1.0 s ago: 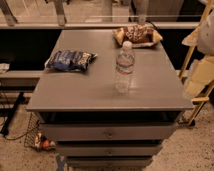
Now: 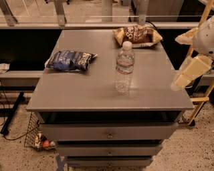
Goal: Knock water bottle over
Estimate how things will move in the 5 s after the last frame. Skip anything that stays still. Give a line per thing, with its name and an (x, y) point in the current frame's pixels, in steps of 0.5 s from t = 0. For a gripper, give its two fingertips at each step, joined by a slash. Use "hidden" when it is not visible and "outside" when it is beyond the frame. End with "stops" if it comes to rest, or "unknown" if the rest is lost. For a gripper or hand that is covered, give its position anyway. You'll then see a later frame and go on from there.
clear plastic water bottle: (124, 69) (124, 69) (124, 69) (124, 69) (124, 69) (124, 69) (124, 69) (131, 63) (139, 58) (139, 67) (138, 74)
robot gripper with yellow fingers: (173, 88)/(176, 39) (162, 84)/(166, 42) (150, 82)/(152, 43) (139, 79)/(139, 42) (130, 76)/(130, 42) (122, 73)/(124, 46) (118, 69)/(122, 51) (125, 64)/(129, 45) (131, 62)/(132, 43) (130, 71)/(128, 53) (127, 82)/(124, 63)

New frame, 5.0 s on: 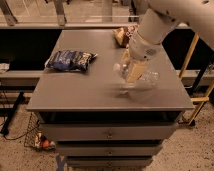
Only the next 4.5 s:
clear plastic water bottle: (138, 74) (137, 77) (135, 79) (135, 81) (135, 83) (136, 86) (137, 88) stops
robot gripper with yellow fingers: (127, 82)/(124, 63) (125, 87)/(122, 68) (123, 91)/(120, 71) (123, 93)/(120, 73) (124, 95)/(118, 72) (127, 99)/(117, 69) (129, 102)/(115, 66) (133, 101)/(118, 64) (142, 97)/(127, 58) (157, 90)/(141, 49)

